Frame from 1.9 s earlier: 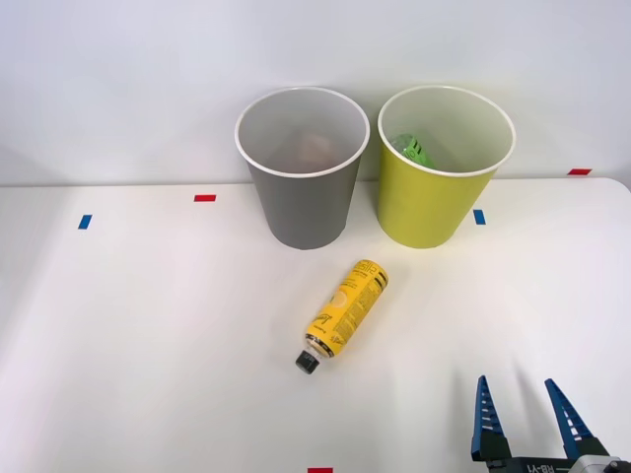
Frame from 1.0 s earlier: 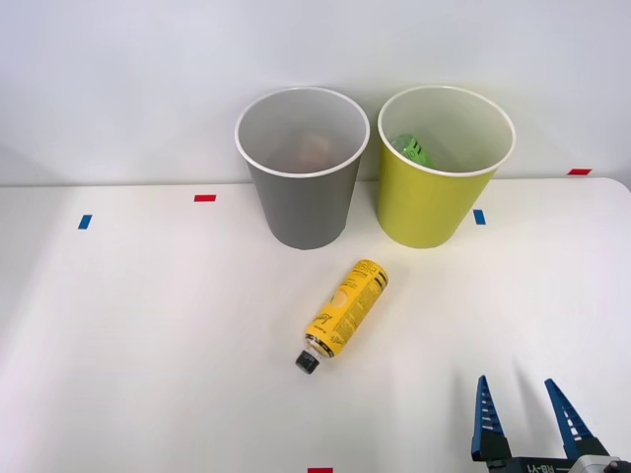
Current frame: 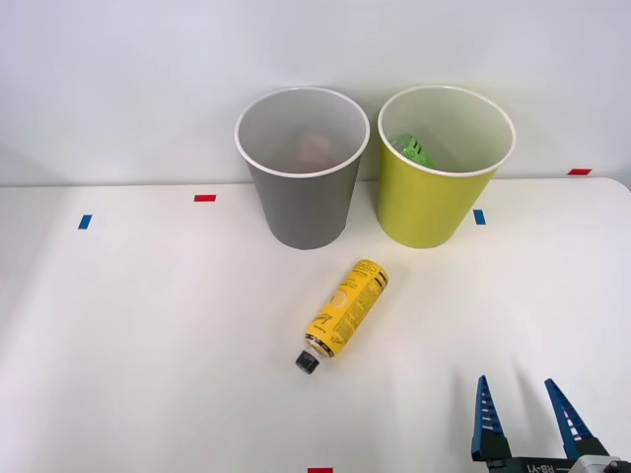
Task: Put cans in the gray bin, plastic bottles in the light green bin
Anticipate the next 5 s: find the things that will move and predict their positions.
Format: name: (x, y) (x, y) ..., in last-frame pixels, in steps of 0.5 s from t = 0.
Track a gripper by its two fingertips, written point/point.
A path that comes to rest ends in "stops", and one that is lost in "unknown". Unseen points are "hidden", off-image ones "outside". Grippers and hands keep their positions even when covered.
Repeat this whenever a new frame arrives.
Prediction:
robot's right gripper: (487, 381)/(547, 384) (487, 381)/(546, 384) (486, 381)/(547, 384) (486, 381)/(547, 384) (486, 381)/(547, 384) (493, 387)/(553, 392) (486, 366)/(543, 369) (468, 337)/(523, 339) (444, 318)/(495, 328) (404, 286)/(443, 316) (382, 281)/(417, 320)

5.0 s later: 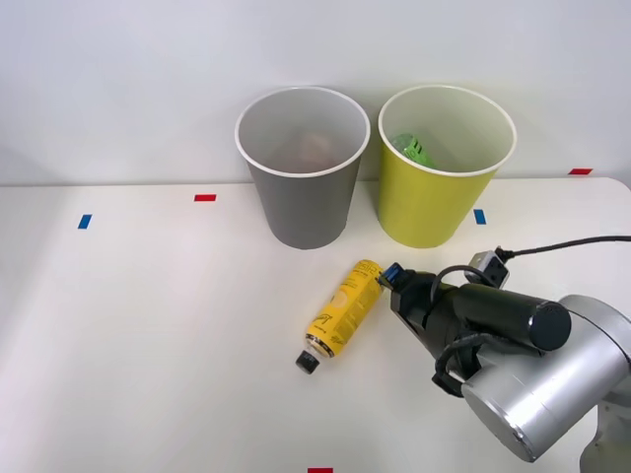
yellow-labeled plastic bottle: (343, 314) (343, 314) (343, 314) (343, 314) (343, 314) (343, 314) (343, 314) (346, 315) (349, 316) (361, 318) (400, 298)
robot's right gripper: (382, 281)/(417, 320) (365, 272)/(400, 311) (348, 271)/(384, 307) (344, 268)/(378, 304) (350, 270)/(384, 305) (351, 272)/(385, 307) (345, 274)/(380, 308) (354, 281)/(378, 304) (365, 288)/(372, 294) (362, 281)/(371, 284) (383, 251)/(393, 250)

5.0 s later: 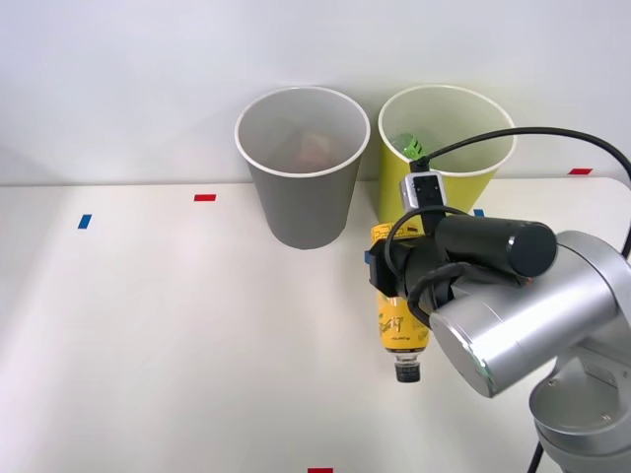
yellow-labeled plastic bottle: (400, 298) (402, 218) (410, 132) (430, 56) (456, 34) (474, 38) (475, 44) (460, 100) (439, 149) (432, 145) (432, 145)
robot's right gripper: (383, 251)/(393, 250) (385, 181)/(396, 179) (403, 72)/(415, 71) outside outside outside outside outside (454, 16)/(540, 6) (482, 87)/(573, 73) (498, 184)/(576, 180)

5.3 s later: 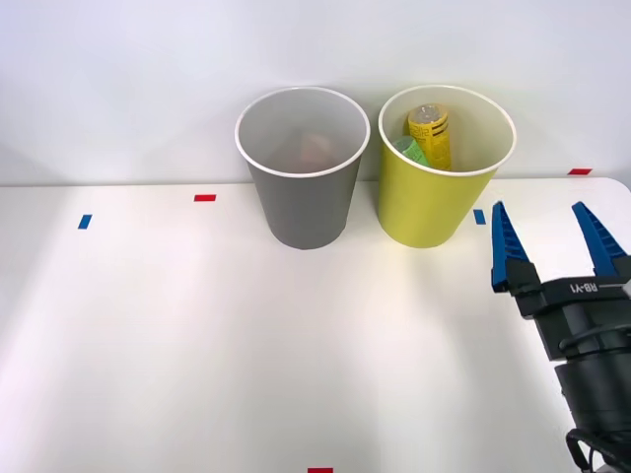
robot's right gripper: (503, 208)/(576, 208) (491, 291)/(555, 296) (468, 337)/(537, 335) (452, 355)/(526, 348) (444, 398)/(518, 386) (460, 427)/(535, 424) (466, 438)/(543, 437) stops

